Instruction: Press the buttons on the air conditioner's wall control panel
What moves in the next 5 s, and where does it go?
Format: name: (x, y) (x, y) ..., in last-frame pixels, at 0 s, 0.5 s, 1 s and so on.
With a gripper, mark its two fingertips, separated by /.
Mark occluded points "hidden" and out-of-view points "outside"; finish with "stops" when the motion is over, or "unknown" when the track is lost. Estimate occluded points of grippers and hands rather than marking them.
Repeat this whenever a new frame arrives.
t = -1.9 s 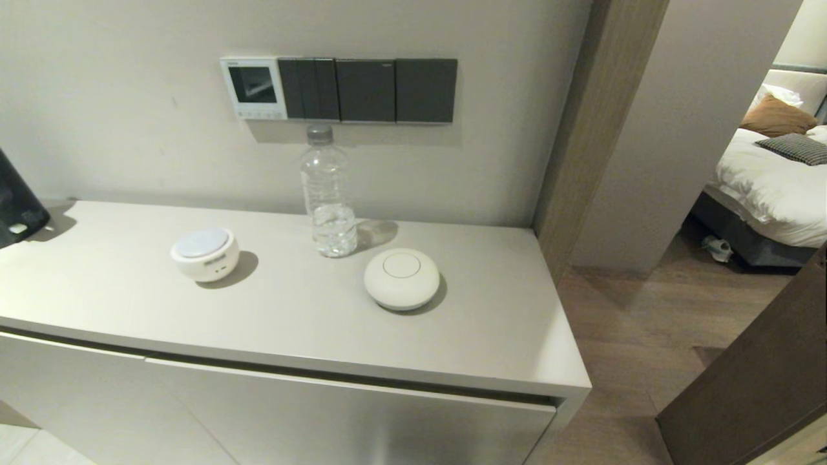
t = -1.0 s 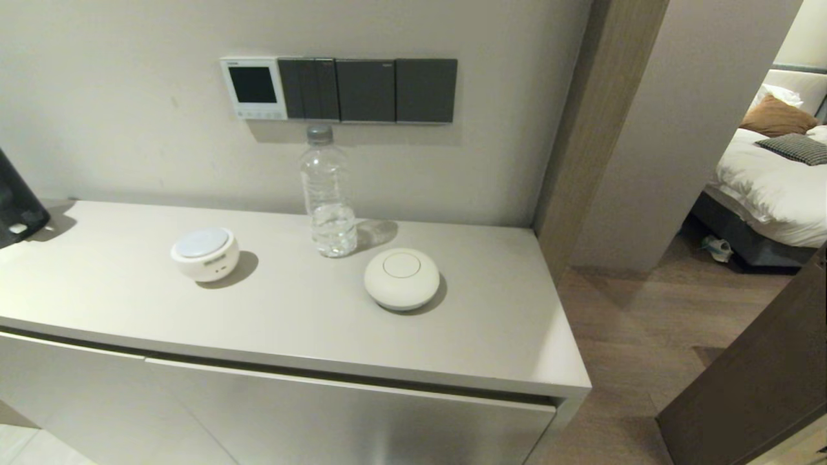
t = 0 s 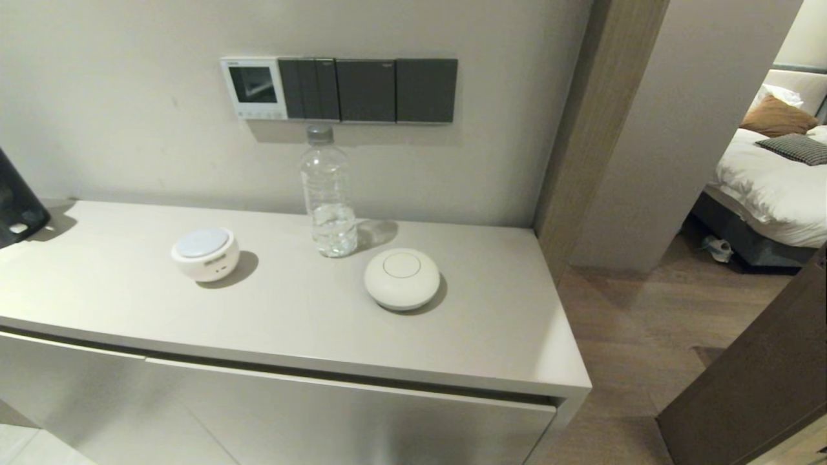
robot's left gripper: outside (7, 101)/(9, 101) (182, 64)/(183, 63) (253, 85)/(254, 85) (269, 106)/(270, 106) (273, 113)/(274, 113) stops

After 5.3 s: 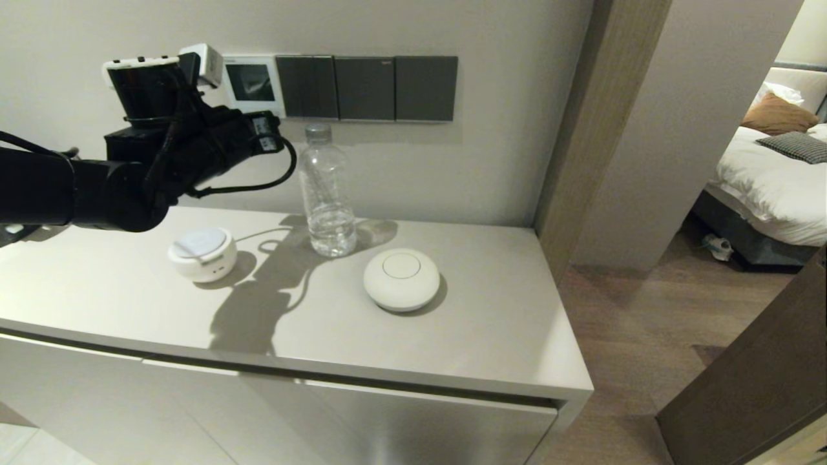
robot's left gripper: (270, 113)/(271, 112) (270, 109)/(271, 109) (273, 109)/(274, 109) (270, 111)/(271, 111) (260, 104)/(261, 103) (241, 100)/(242, 100) (243, 103)/(244, 102) (247, 104)/(249, 104) (254, 107)/(255, 107) (258, 110)/(259, 109) (261, 113)/(262, 113)

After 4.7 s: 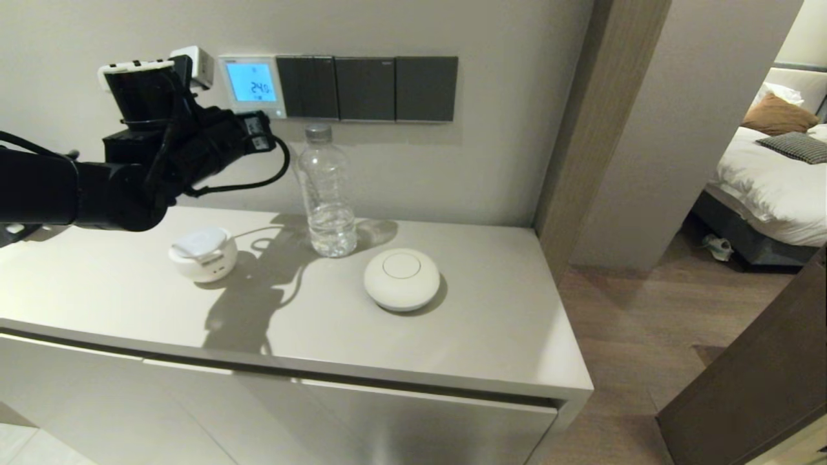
robot's left gripper: (260, 112)/(261, 112) (261, 113)/(262, 113) (257, 110)/(258, 110) (259, 111)/(260, 111) (261, 115)/(262, 115) (255, 105)/(256, 105) (253, 104)/(254, 103) (260, 111)/(261, 111) (259, 111)/(260, 111) (250, 97)/(251, 97) (256, 106)/(257, 105)

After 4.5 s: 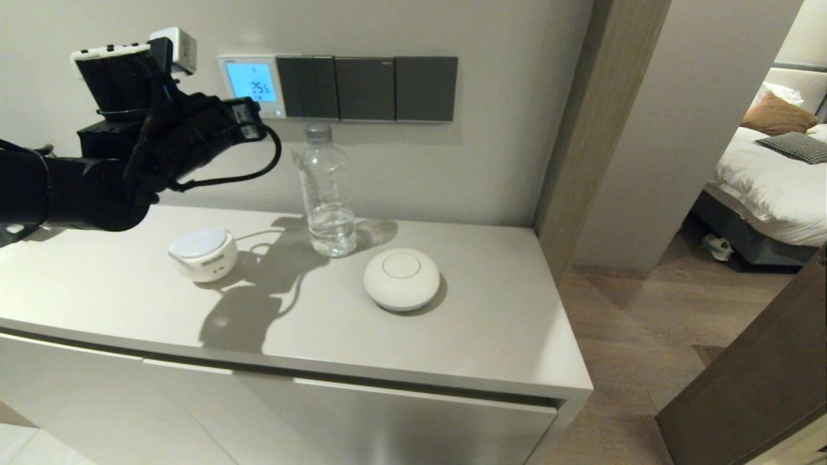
robot's left gripper: (250, 98)/(251, 97) (255, 105)/(256, 104) (262, 114)/(263, 114) (257, 109)/(258, 109) (202, 61)/(203, 60) (65, 93)/(67, 93) outside outside outside outside outside

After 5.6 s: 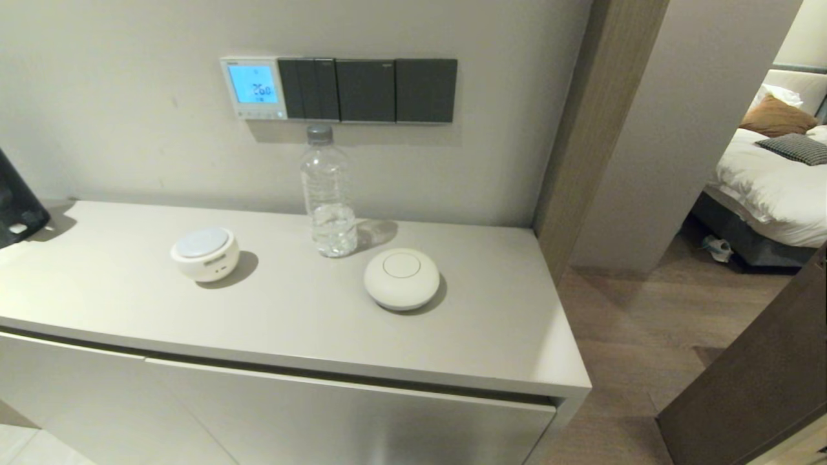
robot's left gripper: outside outside outside outside outside outside (149, 69)/(150, 69) (243, 78)/(244, 77) (269, 104)/(270, 104) (264, 100)/(265, 100) (271, 102)/(272, 102)

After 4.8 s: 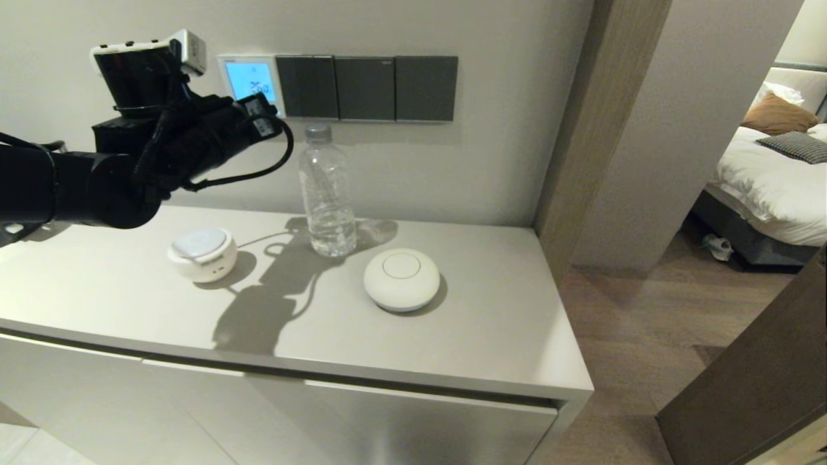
robot's left gripper: (268, 102)/(269, 101) (275, 105)/(276, 105) (274, 107)/(275, 106) (258, 86)/(259, 85) (225, 49)/(226, 48) (165, 26)/(167, 26) (37, 158)/(39, 158) (22, 363)/(24, 363) (56, 460)/(58, 460) outside outside

